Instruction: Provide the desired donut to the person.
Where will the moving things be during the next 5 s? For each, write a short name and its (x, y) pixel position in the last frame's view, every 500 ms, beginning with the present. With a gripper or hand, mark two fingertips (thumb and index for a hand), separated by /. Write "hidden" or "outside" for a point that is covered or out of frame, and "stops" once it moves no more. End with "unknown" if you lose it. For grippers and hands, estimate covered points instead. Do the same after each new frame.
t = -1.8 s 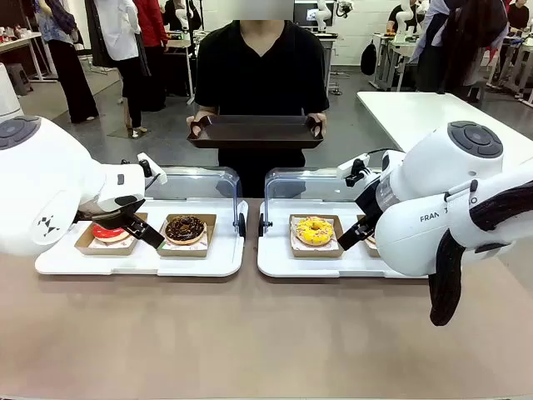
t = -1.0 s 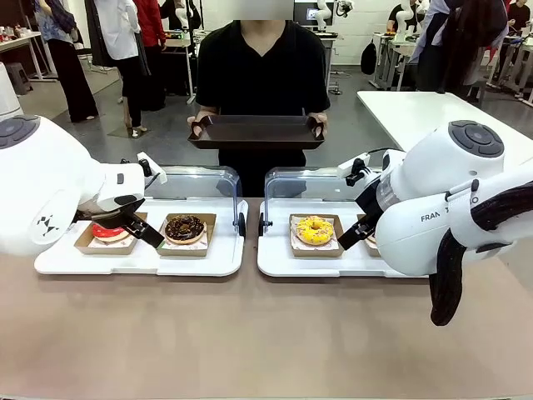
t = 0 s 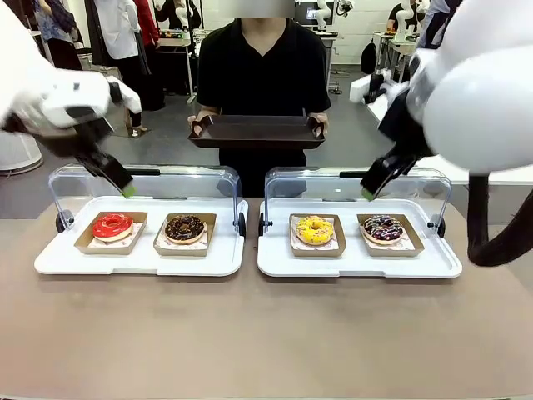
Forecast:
dark brown serving tray: (257, 132) (256, 131) (255, 130) (255, 131) (257, 131) (259, 131) (260, 131) (260, 131) (256, 132) (248, 133) (244, 134)
hand on the left: (198, 118)/(199, 132) (198, 118)/(198, 132) (197, 118)/(197, 131) (198, 117)/(198, 131) (199, 116)/(197, 132) (200, 116)/(195, 133) (177, 89)/(169, 86) (163, 114)/(166, 119) (167, 144)/(179, 163) stops
hand on the right: (317, 118)/(318, 133) (316, 118)/(317, 132) (315, 117)/(317, 131) (315, 117)/(317, 131) (317, 118)/(319, 133) (320, 119)/(321, 134) (321, 119)/(321, 134) (321, 119)/(321, 134) (317, 120)/(317, 135) (307, 120)/(307, 136) (301, 120)/(301, 136)
robot's left gripper: (129, 192)/(100, 172) (121, 181)/(92, 161) (92, 157)/(84, 149) (24, 140)/(35, 141) outside/(0, 150) outside outside outside outside outside (14, 178)/(33, 152)
robot's right gripper: (400, 171)/(367, 194) (405, 162)/(371, 185) (427, 150)/(411, 162) (479, 147)/(489, 150) (517, 157)/outside (518, 164)/outside (525, 166)/outside stops

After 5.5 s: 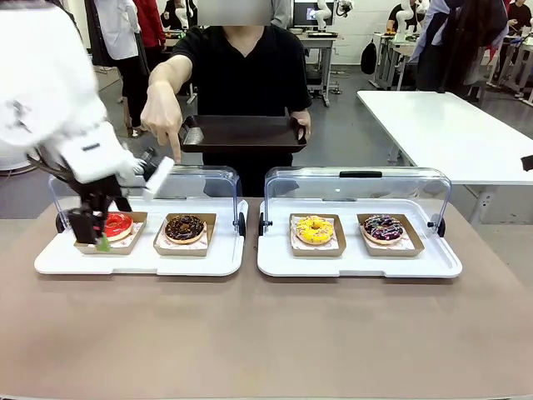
chocolate sprinkle donut in cardboard box: (185, 234) (185, 234) (185, 234) (185, 234) (185, 234) (185, 234) (185, 234) (185, 234) (183, 234) (179, 232) (171, 230)
dark brown serving tray: (243, 134) (252, 132) (256, 133) (258, 133) stops
hand on the left: (163, 144)/(178, 162) (170, 143)/(184, 161) (173, 141)/(187, 160) (174, 141)/(187, 160) (175, 141)/(188, 160) (175, 143)/(187, 162) (174, 143)/(187, 162) (174, 143)/(187, 163) (174, 144)/(187, 164) (178, 140)/(188, 157) (189, 127)/(191, 140)
hand on the right: (301, 121)/(301, 137) (312, 120)/(311, 136) (318, 122)/(317, 138) (321, 122)/(320, 138) stops
robot's left gripper: (106, 250)/(127, 215) (131, 247)/(145, 219) (134, 243)/(148, 217) (132, 244)/(148, 218) (140, 258)/(156, 233) (149, 263)/(165, 237) (150, 266)/(165, 240) (160, 258)/(162, 255) (161, 257)/(162, 256) (161, 255)/(161, 254) (146, 249)/(147, 248)

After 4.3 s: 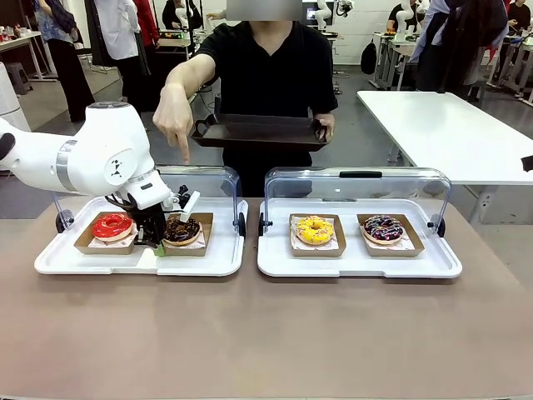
chocolate sprinkle donut in cardboard box: (182, 233) (175, 231) (164, 210) (150, 159) (158, 157) (160, 158) (166, 143) (180, 127) (199, 126) (204, 133) (202, 138)
dark brown serving tray: (259, 132) (261, 133) (262, 133) (261, 133) (257, 133) (250, 144) (247, 147) (245, 149) (244, 148) stops
hand on the left: (173, 145)/(187, 164) (184, 132)/(190, 147) (194, 122)/(193, 136) (203, 115)/(195, 133) (185, 114)/(180, 135) (169, 126)/(168, 145) (165, 130)/(165, 150) (163, 131)/(165, 151) (159, 129)/(166, 150) stops
hand on the right: (322, 122)/(321, 137) (324, 122)/(323, 137) (325, 122)/(324, 137) (326, 122)/(325, 137) (331, 119)/(329, 138) (333, 127)/(330, 148) (332, 130)/(329, 151) (330, 131)/(327, 152) (330, 131)/(326, 152) (329, 130)/(326, 151) (326, 127)/(323, 149)
robot's left gripper: (161, 256)/(162, 254) (158, 255)/(159, 254) (114, 219)/(115, 219) (109, 176)/(110, 175) (122, 173)/(122, 172) (123, 173)/(124, 173) (124, 173)/(124, 172) (156, 124)/(156, 124) (179, 134)/(179, 134) (181, 142)/(181, 142) (176, 147)/(184, 134)

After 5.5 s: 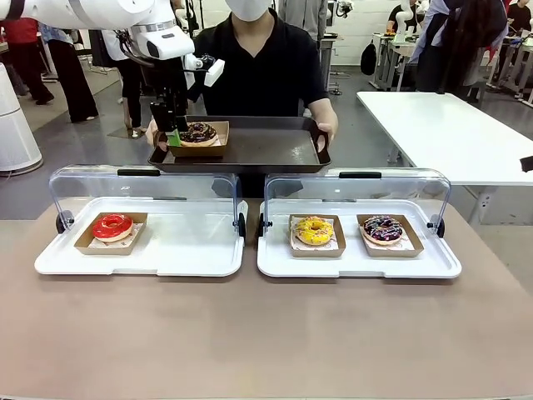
chocolate sprinkle donut in cardboard box: (198, 138) (197, 136) (196, 135) (204, 133) (215, 131) (224, 130) (225, 132) (225, 134) (226, 132) stops
dark brown serving tray: (240, 144) (239, 142) (238, 140) (245, 138) (253, 136) (259, 134) (259, 136) (260, 138) (260, 136) stops
hand on the left: (154, 127)/(163, 148) (155, 124)/(162, 145) (156, 122)/(161, 143) (168, 121)/(170, 141) (183, 120)/(183, 139) (196, 119)/(193, 138) (196, 121)/(194, 139) (196, 123)/(195, 140) (189, 121)/(183, 128) (179, 118)/(162, 107) (150, 123)/(134, 122)
hand on the right: (324, 127)/(321, 148) (322, 124)/(319, 145) (320, 122)/(317, 142) (321, 121)/(318, 140) (323, 121)/(321, 138) (324, 120)/(322, 136) (324, 122)/(323, 138) (324, 124)/(323, 140) (324, 122)/(323, 139) (325, 120)/(324, 135) (322, 119)/(321, 134)
robot's left gripper: (175, 146)/(185, 130) (173, 145)/(185, 127) (137, 136)/(155, 117) (61, 190)/(84, 164) (56, 199)/(79, 172) (57, 200)/(82, 173) (19, 185)/(46, 156) outside/(4, 159) outside stops

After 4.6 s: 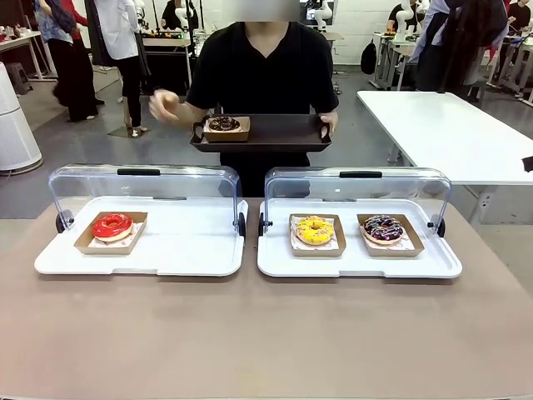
chocolate sprinkle donut in cardboard box: (227, 128) (224, 129) (222, 130) (218, 131) (213, 132) (210, 133) (216, 131) (220, 132) stops
dark brown serving tray: (261, 132) (259, 133) (257, 134) (253, 135) (248, 136) (245, 137) (250, 135) (254, 136) stops
hand on the left: (177, 118)/(157, 103) (143, 124)/(128, 127) (109, 130)/(99, 151) (93, 133)/(85, 161) (88, 134)/(82, 162) (85, 134)/(80, 162) (89, 131)/(84, 157) (97, 132)/(91, 158) stops
hand on the right: (325, 119)/(324, 134) (321, 119)/(321, 134) (318, 118)/(318, 134) (314, 119)/(314, 135) (309, 120)/(309, 136) (307, 121)/(307, 137) (314, 120)/(313, 136) (319, 122)/(318, 138) stops
robot's left gripper: outside outside outside outside outside outside outside outside/(36, 185) (51, 258)/(82, 223) (80, 257)/(104, 227) (86, 253)/(110, 225)

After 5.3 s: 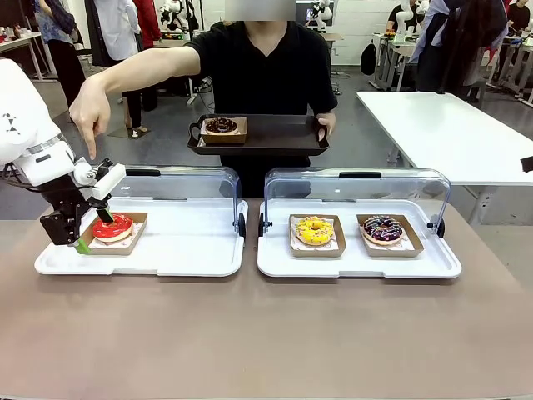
red glazed donut in cardboard box: (112, 233) (112, 233) (112, 233) (112, 233) (112, 233) (113, 232) (114, 230) (111, 224) (85, 196) (60, 168) (45, 152)
hand on the left: (98, 132)/(92, 158) (97, 132)/(91, 158) (98, 133)/(93, 158) (100, 133)/(94, 159) (102, 133)/(96, 159) (125, 131)/(121, 155) (163, 127)/(161, 148) (193, 124)/(193, 142) (192, 122)/(192, 141) stops
robot's left gripper: (86, 253)/(110, 225) (96, 249)/(117, 222) (105, 255)/(125, 228) (107, 261)/(127, 234) (114, 262)/(131, 236) (120, 258)/(131, 241) (124, 253)/(126, 249) (124, 250)/(124, 250) (105, 243)/(105, 243) (49, 205)/(50, 204) (48, 160)/(49, 159)

